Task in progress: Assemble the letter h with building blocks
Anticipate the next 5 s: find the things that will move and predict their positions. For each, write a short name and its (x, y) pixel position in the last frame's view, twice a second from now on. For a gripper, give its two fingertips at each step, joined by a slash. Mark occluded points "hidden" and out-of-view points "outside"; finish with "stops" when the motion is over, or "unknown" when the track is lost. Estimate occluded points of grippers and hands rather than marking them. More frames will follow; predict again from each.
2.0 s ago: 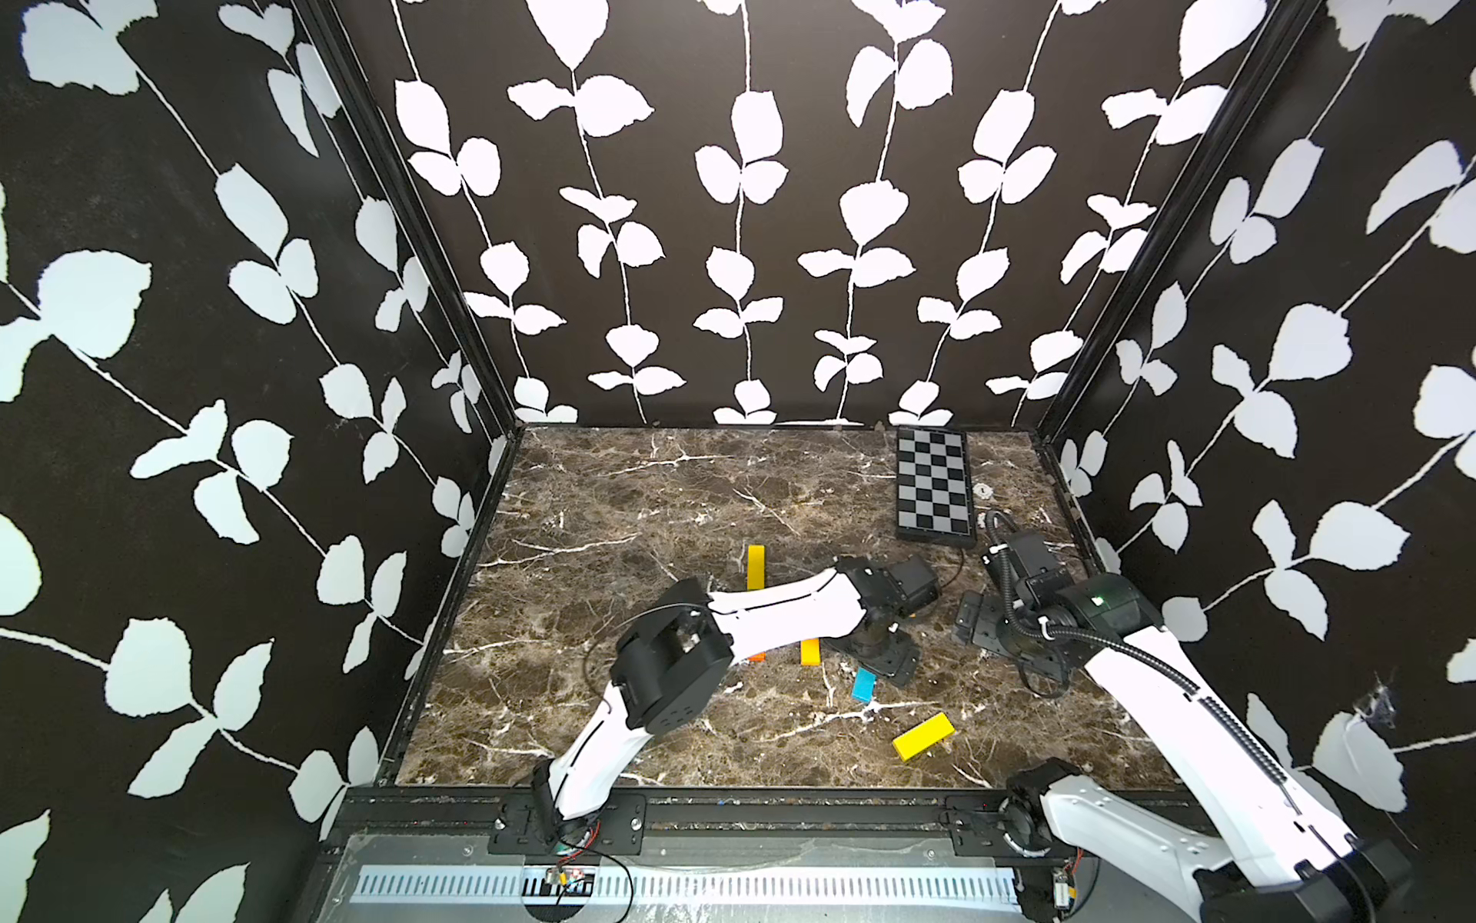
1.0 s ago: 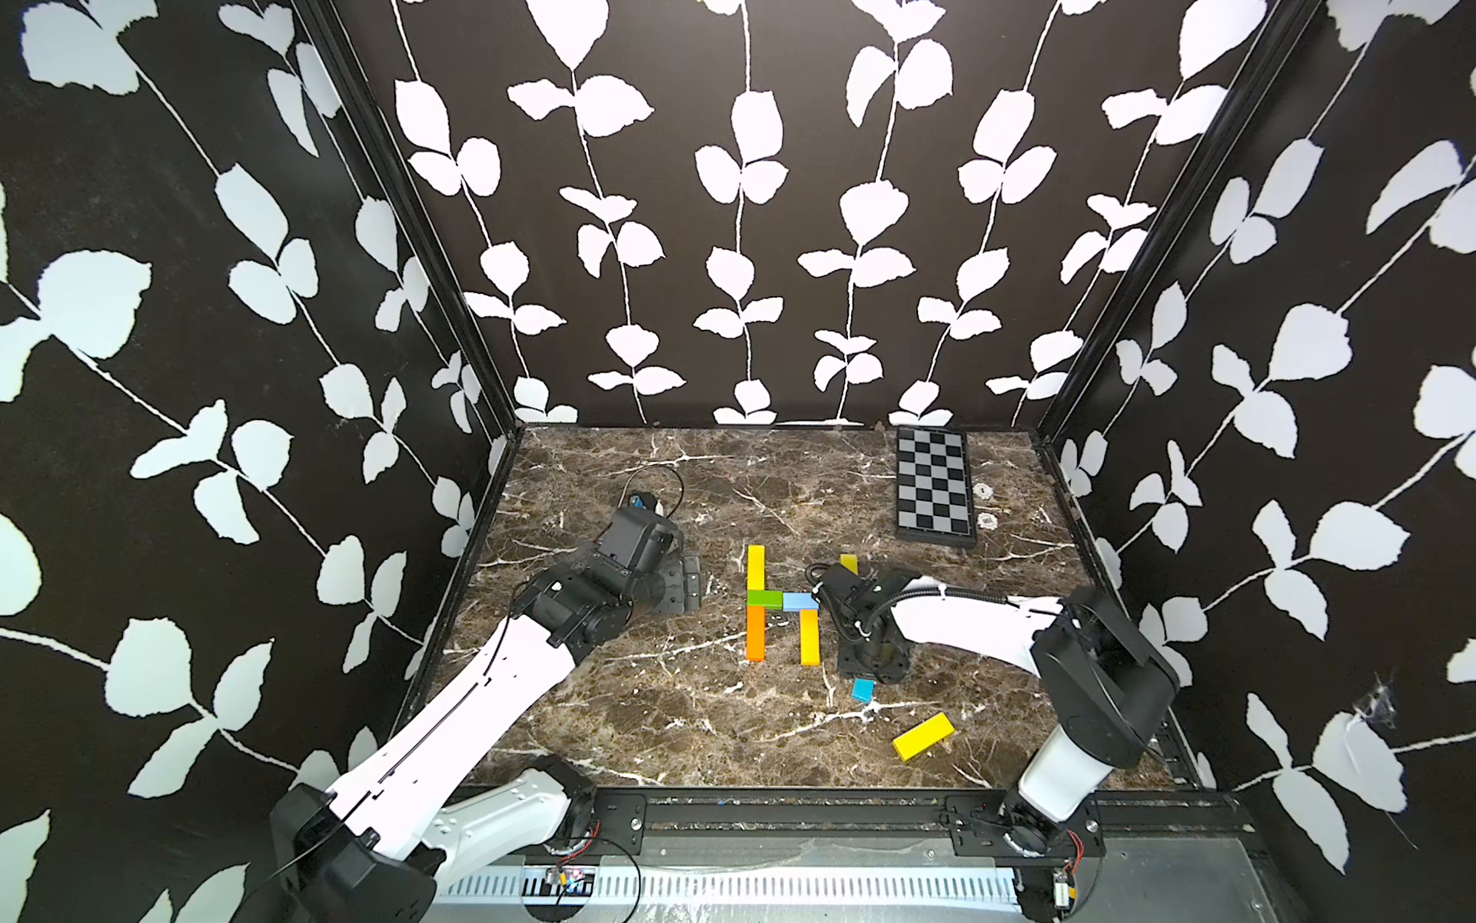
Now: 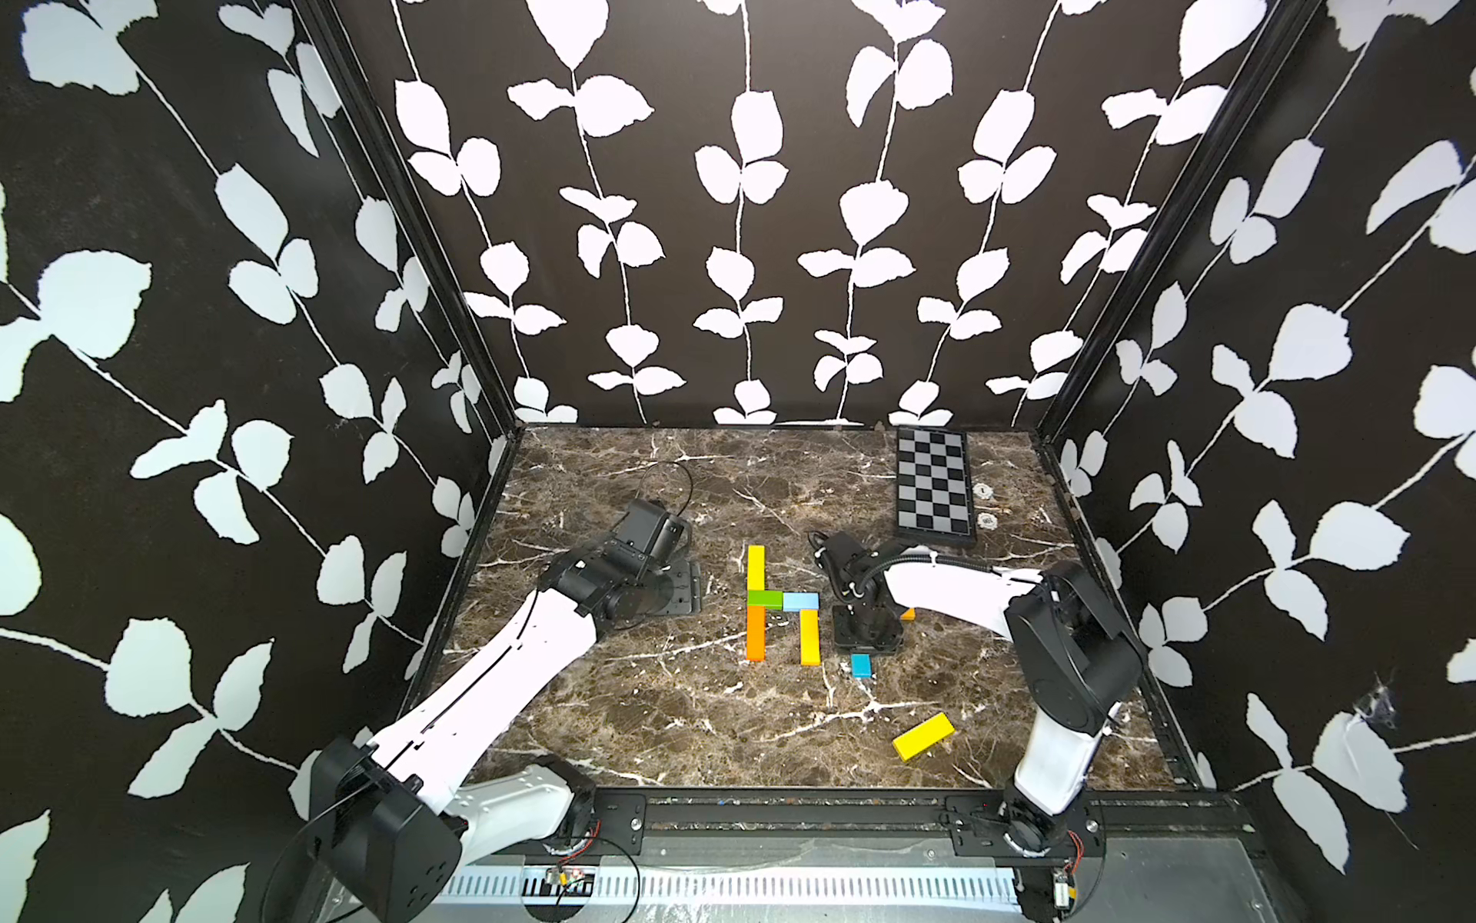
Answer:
robot's right gripper: (844, 654)/(868, 655) (843, 645)/(858, 646) (837, 646)/(867, 649) (841, 642)/(858, 643) (838, 644)/(866, 645) (838, 641)/(863, 642) (841, 642)/(859, 643) (837, 642)/(867, 643) (904, 663)/(958, 683) (914, 709)/(958, 735) (905, 725)/(933, 743)

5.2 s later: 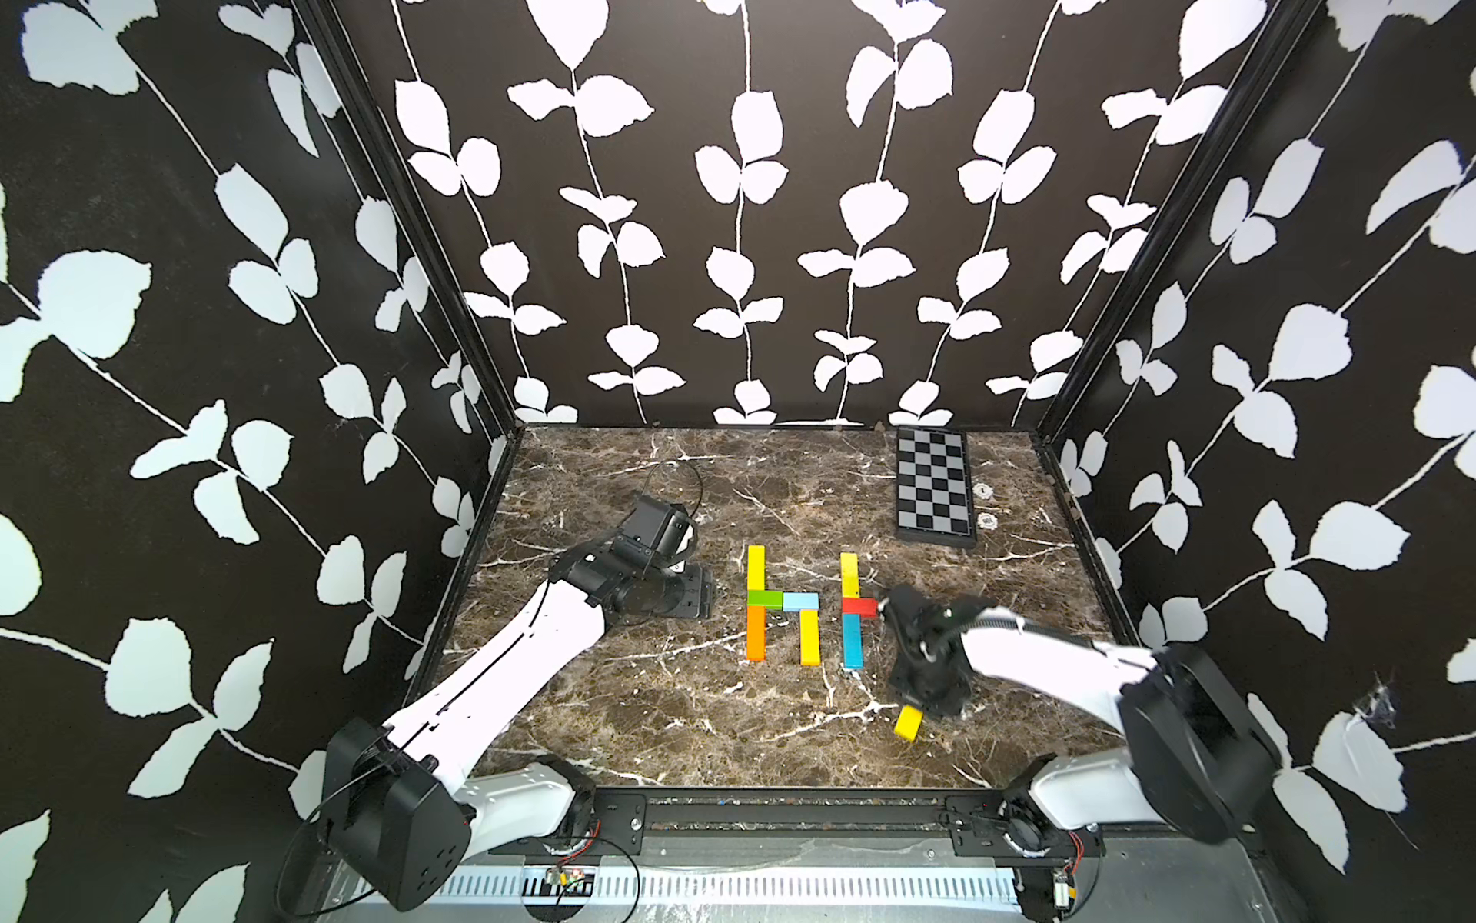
yellow long block: (913, 711) (913, 658) (918, 660) (913, 651) stops
robot's left gripper: (675, 595)/(713, 597) (674, 595)/(711, 596) (674, 596)/(711, 597) (675, 596)/(711, 597) (675, 597)/(711, 597) (675, 598)/(711, 599) (675, 599)/(711, 600) (674, 594)/(712, 595) (593, 503)/(659, 503) (531, 576)/(585, 569) (561, 551)/(615, 549)
robot's right gripper: (905, 705)/(921, 714) (903, 661)/(921, 661) (907, 670)/(924, 670) (903, 658)/(919, 658) (894, 657)/(925, 657) (900, 656)/(919, 656) (897, 654)/(924, 654) (885, 625)/(933, 626) (972, 563)/(1040, 580) (1036, 619)/(1099, 645) (962, 563)/(1016, 571)

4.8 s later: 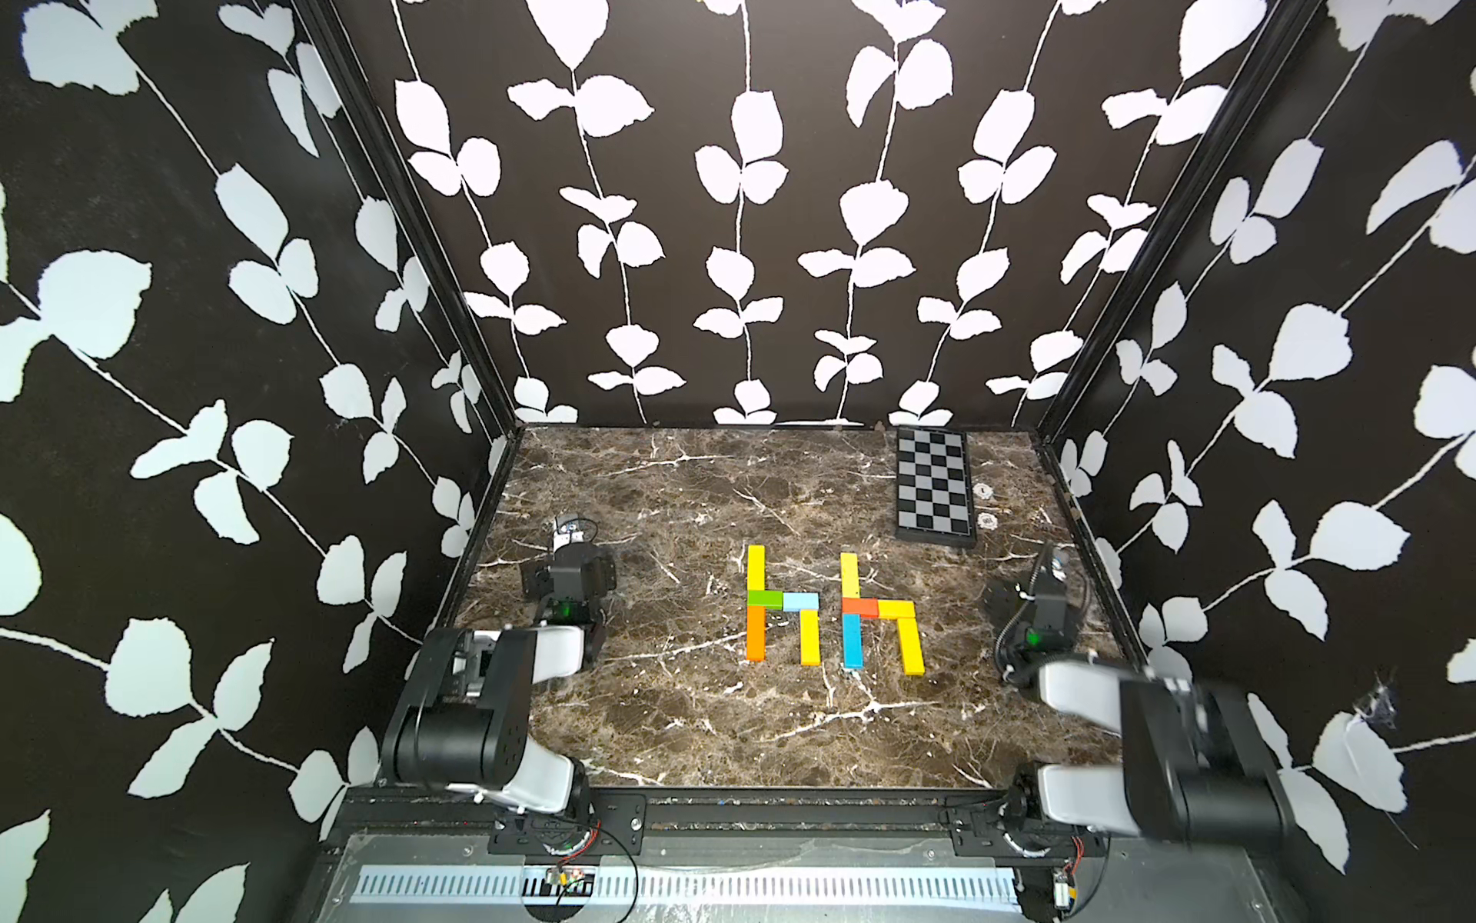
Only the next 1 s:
robot's left gripper: (538, 561)/(592, 552) (564, 545)/(618, 545) (565, 544)/(618, 544)
robot's right gripper: (1000, 583)/(1058, 604) (955, 558)/(1009, 562) (950, 555)/(1004, 556)

